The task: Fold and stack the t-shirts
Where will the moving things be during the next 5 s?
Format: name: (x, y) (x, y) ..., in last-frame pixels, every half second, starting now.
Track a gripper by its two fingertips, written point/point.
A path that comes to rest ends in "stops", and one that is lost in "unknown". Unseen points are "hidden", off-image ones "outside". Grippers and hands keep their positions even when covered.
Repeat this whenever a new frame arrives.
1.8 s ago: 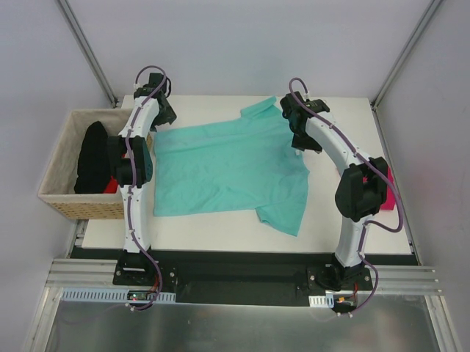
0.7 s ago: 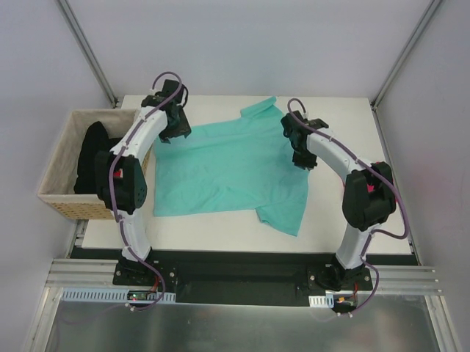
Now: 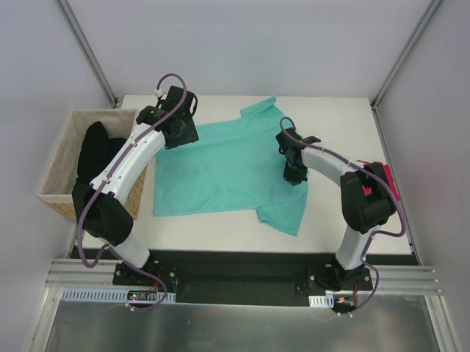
teal t-shirt: (235, 167) (235, 167) (236, 168) (246, 171) (251, 172) stops
robot's left gripper: (176, 144)/(190, 140) (167, 141)/(183, 137) (162, 139)/(178, 135) (160, 142)/(176, 138) (158, 141)/(175, 137) (164, 163)/(179, 160) (173, 193)/(181, 191) (169, 219)/(178, 217) (168, 228)/(178, 226) (173, 229)/(185, 227) (179, 230)/(179, 230)
robot's right gripper: (294, 184)/(294, 184) (295, 184)/(295, 184) (305, 189)/(305, 189) (318, 192)/(318, 192) (323, 192)/(324, 193) (312, 165)/(320, 168) (310, 180)/(318, 182) (311, 179)/(319, 181) (312, 179)/(320, 182) (316, 179)/(324, 182) (318, 177)/(326, 181)

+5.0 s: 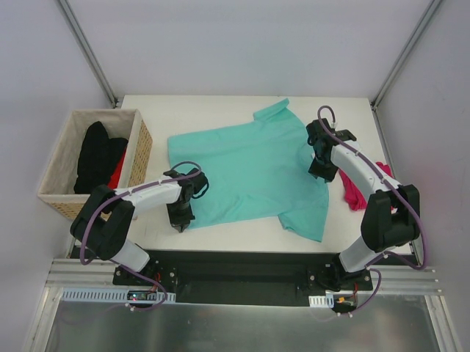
robot's left gripper: (178, 230)/(179, 230) (177, 229)/(178, 229) (176, 225)/(177, 225) (178, 221)/(179, 221) (178, 221)/(179, 221) (177, 220)/(178, 220) (178, 219)/(178, 219) (177, 219)/(178, 219) (177, 216)/(178, 216) (174, 216)/(175, 216) (173, 215)/(173, 215)
robot's right gripper: (318, 177)/(326, 181) (318, 193)/(325, 196) (316, 201)/(323, 204) (320, 224)/(328, 228) (316, 230)/(325, 234) (309, 233)/(317, 237) (312, 237)/(320, 242) (316, 237)/(323, 243) (315, 233)/(322, 239) (321, 237)/(328, 243) (314, 235)/(320, 241)

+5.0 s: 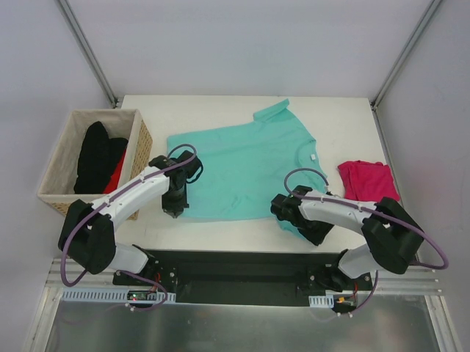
teal t-shirt: (250, 172) (249, 172) (249, 172) (250, 173) (250, 176) (249, 173) (249, 170) (249, 166) (247, 163) (246, 160) (245, 158)
robot's left gripper: (173, 215)/(173, 215) (168, 209)/(168, 209) (169, 207)/(170, 207) (169, 208)/(170, 207) (169, 207)/(169, 207) (168, 207)/(169, 207) (165, 204)/(166, 204) (167, 192)/(167, 192) (164, 185)/(165, 184) (163, 181)/(163, 181) (162, 178)/(162, 177)
robot's right gripper: (314, 236)/(321, 242) (309, 233)/(315, 239) (303, 236)/(311, 241) (308, 242)/(316, 248) (313, 248)/(313, 248) (305, 232)/(305, 232) (310, 213)/(310, 213) (317, 190)/(317, 190) (312, 166)/(312, 166) (314, 157)/(314, 157) (311, 145)/(311, 145)

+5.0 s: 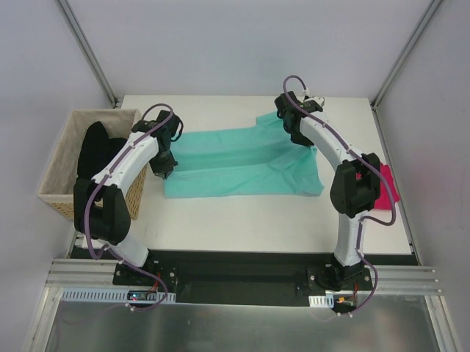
robot's left gripper: (162, 177)/(162, 177) (160, 174)/(161, 174) (160, 173)/(161, 172) (160, 168)/(161, 168) (155, 170)/(166, 166) (156, 167)/(167, 164) (156, 168)/(167, 164) (154, 167)/(165, 163) (151, 168)/(163, 164) stops
robot's right gripper: (310, 145)/(310, 145) (305, 144)/(305, 144) (301, 141)/(301, 141) (300, 137)/(300, 137) (295, 139)/(302, 140) (298, 140)/(303, 141) (308, 156)/(308, 156) (298, 171)/(298, 171) (302, 174)/(302, 174) (309, 176)/(309, 176) (311, 177)/(311, 177)

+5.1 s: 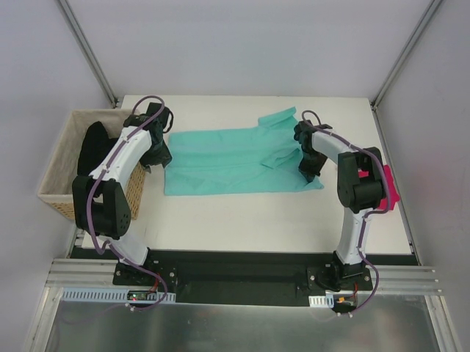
teal t-shirt: (246, 158) (248, 162) (245, 169) (245, 171) (245, 171) (245, 171) (245, 171) (244, 172) (245, 175) (243, 181) (242, 186)
robot's left gripper: (148, 171)/(160, 167) (146, 173)/(158, 169) (144, 175)/(157, 171) (144, 177)/(157, 173) (148, 166)/(160, 162) (163, 168)/(164, 168) (172, 171)/(172, 171) (173, 184)/(174, 183) (176, 197)/(177, 197) (174, 215)/(175, 215) (170, 224)/(175, 223)
robot's right gripper: (311, 181)/(311, 181) (312, 193)/(312, 193) (304, 205)/(304, 205) (303, 206)/(303, 206) (294, 177)/(301, 179) (295, 154)/(302, 156) (299, 153)/(307, 155) (299, 154)/(306, 155) (299, 155)/(305, 157) (297, 156)/(304, 157) (295, 155)/(301, 157)

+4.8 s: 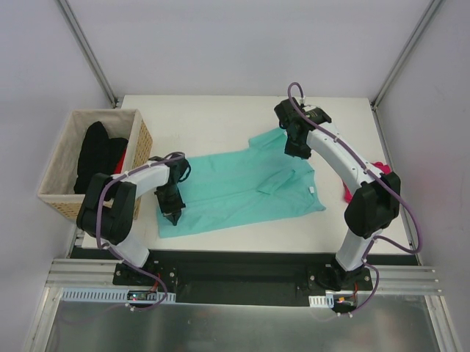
robot's left gripper: (173, 223)/(173, 223) (173, 206)/(178, 204) (175, 182)/(180, 180) (174, 170)/(179, 168) (174, 163)/(180, 162) (174, 164)/(179, 163) (170, 167)/(176, 166) (167, 170)/(173, 168) (165, 172)/(171, 171) (164, 172)/(170, 170) (165, 165)/(171, 163)
robot's right gripper: (296, 155)/(302, 157) (294, 154)/(301, 156) (285, 144)/(292, 145) (295, 138)/(303, 139) (297, 143)/(299, 143) (294, 146)/(297, 147) (295, 150)/(295, 150) (302, 155)/(302, 155) (310, 167)/(310, 167) (307, 143)/(315, 145) (297, 140)/(305, 142)

